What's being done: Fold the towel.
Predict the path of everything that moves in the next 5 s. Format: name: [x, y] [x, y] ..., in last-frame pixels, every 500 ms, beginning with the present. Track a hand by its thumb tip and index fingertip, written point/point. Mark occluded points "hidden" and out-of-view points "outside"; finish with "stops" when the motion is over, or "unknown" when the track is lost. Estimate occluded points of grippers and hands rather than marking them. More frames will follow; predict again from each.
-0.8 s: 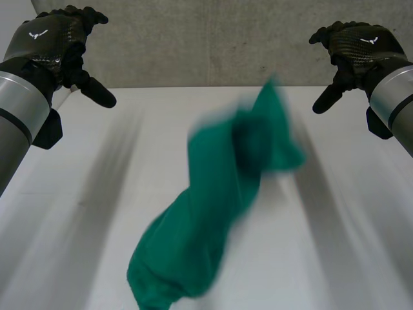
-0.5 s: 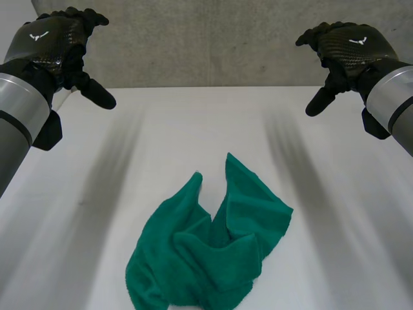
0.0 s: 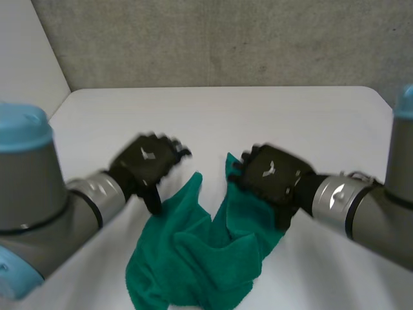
green towel: [205, 244] [200, 223] [195, 203] [190, 182] [192, 182] [195, 182] [201, 163] [212, 117] [223, 48] [219, 131] [219, 158]
left robot hand: [157, 212]/[190, 154] [150, 225]/[176, 166] [144, 239]/[163, 178] [137, 253]/[149, 191] [98, 220]/[102, 173] [90, 233]/[96, 208] [85, 179]/[89, 171] [74, 87]/[79, 80] outside [79, 156]/[81, 148] [74, 154]/[75, 146]
right robot hand: [281, 228]/[230, 178] [282, 220]/[242, 178] [283, 213]/[254, 179] [284, 205]/[266, 180] [292, 198]/[276, 172] [302, 191]/[287, 165] [314, 159]/[301, 134] [341, 86]/[331, 66] outside [312, 196]/[294, 157] [324, 204]/[312, 161]

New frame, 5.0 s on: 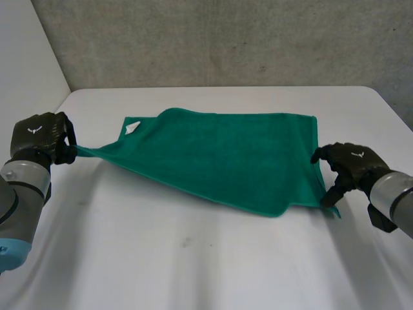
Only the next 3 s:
green towel: [219, 158] [220, 158] [222, 167] [224, 176] [226, 176] [226, 176] [229, 174]
left robot hand: [74, 154]/[75, 146] [75, 155]/[77, 147] [82, 155]/[84, 145] [88, 154]/[91, 144] [110, 156]/[113, 116] [111, 170]/[116, 114] [114, 180]/[119, 124]
right robot hand: [324, 204]/[312, 161] [332, 199]/[326, 187] [338, 175]/[331, 162] [343, 150]/[335, 137] [345, 143]/[335, 107] [341, 184]/[323, 140] [354, 190]/[347, 170]

